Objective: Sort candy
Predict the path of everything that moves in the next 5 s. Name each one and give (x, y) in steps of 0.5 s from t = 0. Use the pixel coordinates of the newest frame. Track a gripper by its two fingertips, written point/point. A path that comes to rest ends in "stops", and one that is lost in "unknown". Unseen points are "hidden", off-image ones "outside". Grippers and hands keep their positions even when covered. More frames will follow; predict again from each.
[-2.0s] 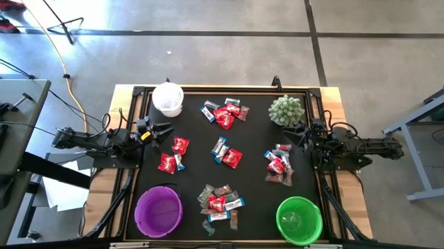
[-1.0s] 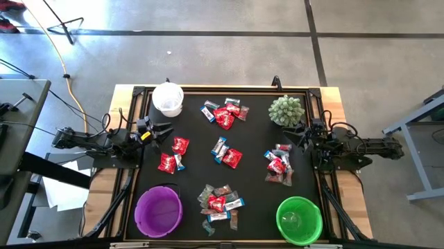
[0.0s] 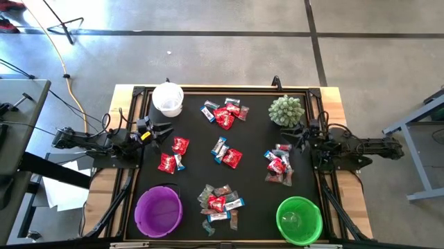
left gripper: (172, 123)/(173, 129) (172, 123)/(173, 129) (172, 123)/(173, 129) (172, 123)/(173, 129) (172, 123)/(173, 129) (172, 123)/(173, 129) (171, 123)/(173, 128) (164, 115)/(166, 118) (155, 102)/(157, 107) (160, 100)/(162, 106) (164, 98)/(167, 104)
right gripper: (280, 133)/(281, 129) (281, 131)/(282, 127) (282, 129)/(283, 125) (283, 126)/(285, 124) (285, 125)/(286, 123) (292, 118)/(293, 116) (296, 112)/(297, 110) (295, 111)/(296, 108) (293, 107)/(296, 103) (294, 123)/(296, 117) (294, 138)/(296, 132)

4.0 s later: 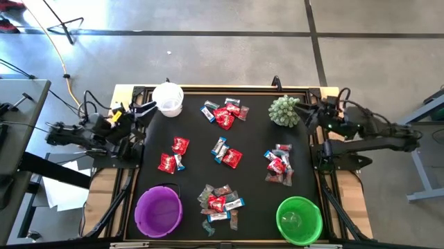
red candy in clear wrapper: (283, 147) (283, 147) (283, 147) (283, 147) hidden hidden hidden (281, 147) (280, 148) (273, 144) (268, 143)
left gripper: (155, 102)/(157, 107) (160, 100)/(162, 106) (164, 98)/(167, 104) (168, 95)/(172, 102) (168, 95)/(172, 102) (168, 93)/(172, 101) (169, 94)/(172, 102) stops
right gripper: (293, 107)/(296, 103) (294, 123)/(296, 117) (294, 138)/(296, 132) (295, 154)/(296, 146) (287, 157)/(288, 149) (283, 157)/(287, 149) (282, 156)/(287, 149) (280, 154)/(283, 148) (279, 151)/(282, 147) (273, 146)/(275, 142) (269, 146)/(271, 142)

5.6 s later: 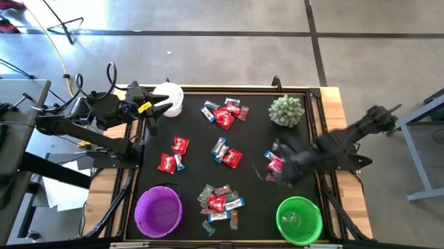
red candy in clear wrapper: (277, 180) hidden (290, 221) (290, 223) stops
brown candy in clear wrapper: hidden (288, 178) (288, 178) (288, 178) (288, 178) (288, 178) (289, 178) (287, 176) (289, 196) (289, 212) (287, 217)
right gripper: (278, 181)/(277, 178) (296, 219)/(293, 215) (294, 220)/(289, 214) (293, 191)/(286, 186) (292, 178)/(284, 173) (292, 179)/(284, 176) (290, 178)/(287, 176) (288, 177)/(285, 174) (291, 197)/(288, 195) (293, 214)/(288, 211) (291, 214)/(284, 209)

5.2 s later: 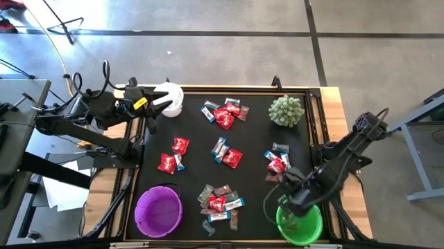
red candy in clear wrapper: (274, 178) (274, 178) hidden hidden hidden (270, 180) (266, 179) (265, 178) (274, 189) (290, 210) (294, 217)
right gripper: (290, 210)/(282, 205) (279, 185)/(273, 178) (274, 187)/(270, 178) (271, 188)/(268, 177) (271, 187)/(268, 176) (269, 185)/(267, 177) (266, 182)/(264, 177) (266, 180)/(264, 176) (276, 191)/(274, 187) (292, 211)/(288, 207) (294, 213)/(287, 208)

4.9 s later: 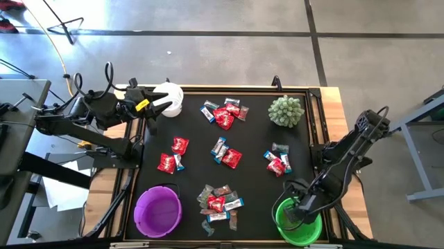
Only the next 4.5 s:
dark candy in clear wrapper: (281, 148) (281, 148) (281, 148) (281, 148) (278, 149) (274, 151) (272, 151) (272, 151) (270, 150) (266, 146)
left gripper: (169, 94)/(173, 102) (167, 91)/(172, 99) (166, 87)/(171, 95) (164, 81)/(169, 89) (164, 80)/(169, 88) (168, 81)/(173, 88) (172, 83)/(177, 90) stops
right gripper: (296, 218)/(289, 212) (288, 194)/(283, 188) (281, 171)/(277, 164) (277, 156)/(277, 147) (274, 156)/(276, 147) (272, 155)/(275, 149) (271, 153)/(273, 149) (271, 153)/(273, 149) (270, 152)/(272, 149) (265, 147)/(268, 144)

